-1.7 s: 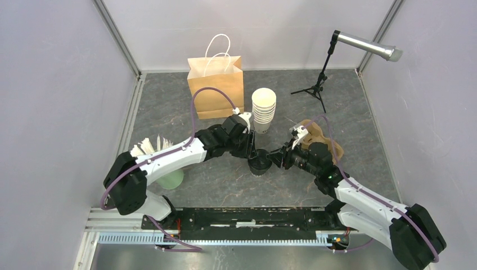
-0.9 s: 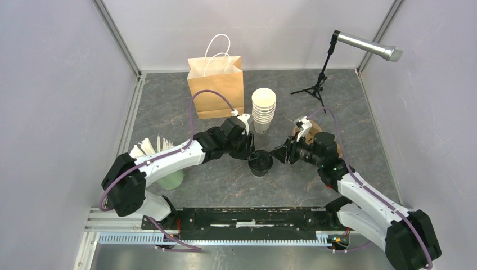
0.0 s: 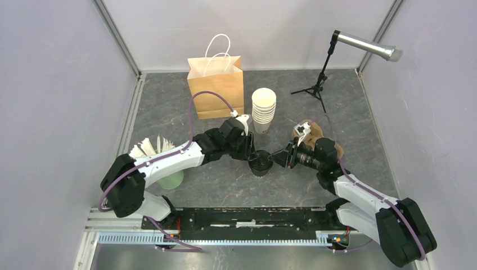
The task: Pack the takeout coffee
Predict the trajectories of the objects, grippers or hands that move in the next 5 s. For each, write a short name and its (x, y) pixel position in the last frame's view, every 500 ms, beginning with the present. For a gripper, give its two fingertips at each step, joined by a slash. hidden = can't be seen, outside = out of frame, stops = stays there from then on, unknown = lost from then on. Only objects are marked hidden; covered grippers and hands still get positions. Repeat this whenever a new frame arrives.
coffee cup with black lid: (260, 163) (260, 164) (260, 164) (260, 164) (260, 164) (260, 164) (260, 164) (260, 164) (261, 164) (266, 156) (277, 143)
robot's left gripper: (249, 155)/(256, 156) (251, 155)/(257, 156) (249, 159)/(256, 160) (247, 157)/(253, 157) (252, 156)/(256, 156) (240, 129)/(258, 132) (232, 139)/(251, 145) (219, 139)/(238, 145) (207, 143)/(226, 149) stops
robot's right gripper: (269, 158)/(272, 156) (270, 158)/(273, 155) (268, 154)/(273, 151) (264, 157)/(268, 154) (261, 162)/(265, 159) (257, 157)/(269, 145) (264, 153)/(279, 140) (260, 165)/(273, 150) (254, 170)/(266, 153) (258, 162)/(272, 146) (271, 139)/(289, 129)

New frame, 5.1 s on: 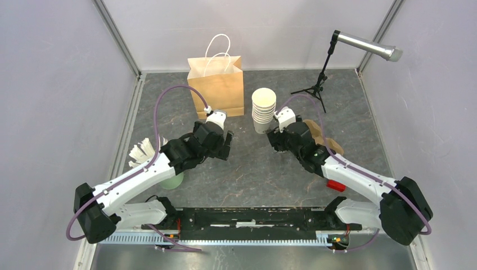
coffee cup with black lid: (279, 140) (286, 138) (288, 137) (288, 139) (288, 143) (287, 147) (285, 152) (285, 152) (285, 151) stops
robot's left gripper: (207, 141)/(226, 147) (207, 141)/(227, 147) (207, 142)/(227, 148) (207, 143)/(227, 149) (210, 143)/(229, 149) (253, 145)/(269, 145) (271, 143)/(284, 139) (274, 150)/(285, 146) (275, 149)/(285, 146) (276, 146)/(287, 144) (274, 141)/(287, 138)
robot's right gripper: (272, 138)/(291, 129) (280, 136)/(300, 128) (286, 134)/(306, 128) (282, 137)/(302, 130) (281, 136)/(301, 128) (279, 149)/(297, 137) (278, 152)/(295, 139) (277, 152)/(293, 139) (278, 151)/(295, 139) (281, 147)/(300, 136) (281, 142)/(300, 133)

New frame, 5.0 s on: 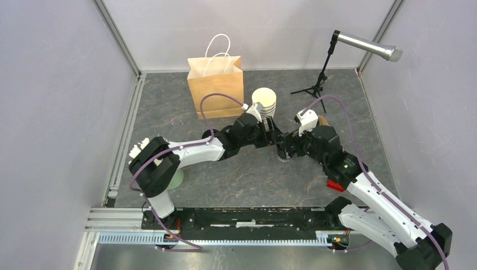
stack of white paper cups: (263, 110) (263, 110) (263, 110) (263, 110) (262, 110) (263, 109) (264, 108) (265, 107) (266, 100) (261, 114) (260, 118)
robot's left gripper: (275, 142)/(287, 139) (254, 147)/(269, 145) (221, 148)/(241, 152) (210, 147)/(230, 152) (210, 147)/(230, 153) (210, 148)/(230, 154) (209, 148)/(230, 154) (209, 148)/(229, 154) (210, 146)/(230, 151) (223, 123)/(237, 119) (235, 120)/(247, 115)
robot's right gripper: (281, 143)/(300, 133) (271, 102)/(286, 100) (268, 89)/(279, 87) (269, 94)/(278, 91) (272, 93)/(274, 92) (271, 93)/(276, 92) (274, 92)/(275, 92) (274, 89)/(274, 89) (276, 81)/(276, 81) (270, 95)/(270, 95) (269, 99)/(269, 99)

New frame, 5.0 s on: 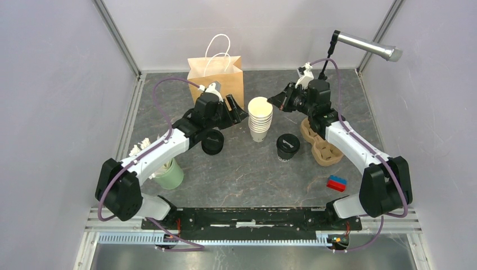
single white paper cup: (260, 110) (261, 109) (264, 108) (264, 107) (264, 108) (264, 108) (263, 109) (263, 109) (263, 108) (264, 105) (266, 98)
robot's left gripper: (235, 119)/(247, 114) (239, 117)/(250, 112) (242, 115)/(253, 110) (243, 115)/(254, 109) (243, 115)/(254, 109) (243, 115)/(254, 110) (244, 117)/(254, 111) (245, 114)/(254, 108) stops
robot's right gripper: (269, 99)/(269, 99) (270, 99)/(270, 99) (276, 94)/(287, 93) (262, 103)/(271, 93) (258, 113)/(263, 104) (258, 110)/(258, 110) (259, 110)/(259, 110) (258, 110)/(258, 110) (259, 110)/(259, 110) (260, 110)/(260, 110) (259, 103)/(259, 103)

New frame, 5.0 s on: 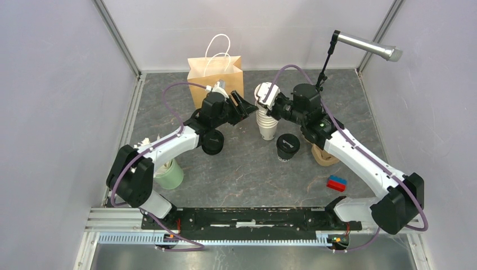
stack of white paper cups: (267, 118) (272, 114) stops
single white paper cup: (266, 97) (272, 88) (275, 86) (269, 110) (262, 141) (255, 168) (252, 179) stops
robot's left gripper: (249, 114)/(257, 108) (249, 115)/(257, 109) (248, 114)/(258, 109) (230, 118)/(243, 115) (206, 132)/(222, 130) (195, 149)/(210, 147) (193, 149)/(206, 147) (199, 138)/(205, 137) (199, 139)/(203, 138) (202, 138)/(203, 138) (204, 137)/(205, 137)
robot's right gripper: (258, 102)/(258, 102) (264, 93)/(264, 93) (267, 90)/(267, 90) (266, 96)/(266, 96) (254, 140)/(254, 140) (250, 178)/(250, 178) (246, 192)/(246, 187) (244, 198)/(247, 177) (248, 192)/(255, 169) stops

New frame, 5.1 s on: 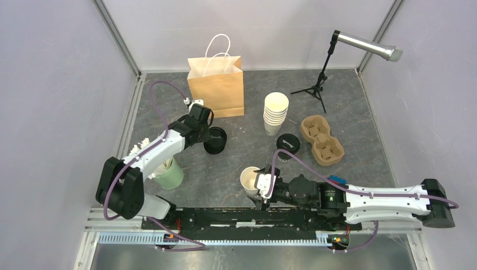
black cup lid: (215, 137) (216, 138) (216, 138) (217, 138) (217, 138) (220, 136) (226, 143) (235, 159) (246, 163) (251, 166) (251, 166)
robot's left gripper: (204, 136)/(204, 136) (205, 136)/(205, 136) (206, 134)/(210, 134) (222, 135)/(228, 136) (225, 136)/(228, 137) (230, 134)/(230, 134) (233, 145)/(233, 145) (236, 156)/(236, 156) (245, 160)/(245, 160) (249, 161)/(249, 161) (249, 162)/(249, 162)
robot's right gripper: (247, 196)/(253, 173) (246, 198)/(251, 174) (247, 193)/(254, 170) (254, 180)/(266, 159) (255, 180)/(268, 159) (255, 181)/(268, 160) (253, 184)/(265, 161) (252, 186)/(262, 161) (250, 185)/(262, 161) (247, 180)/(260, 157) (246, 181)/(258, 160)

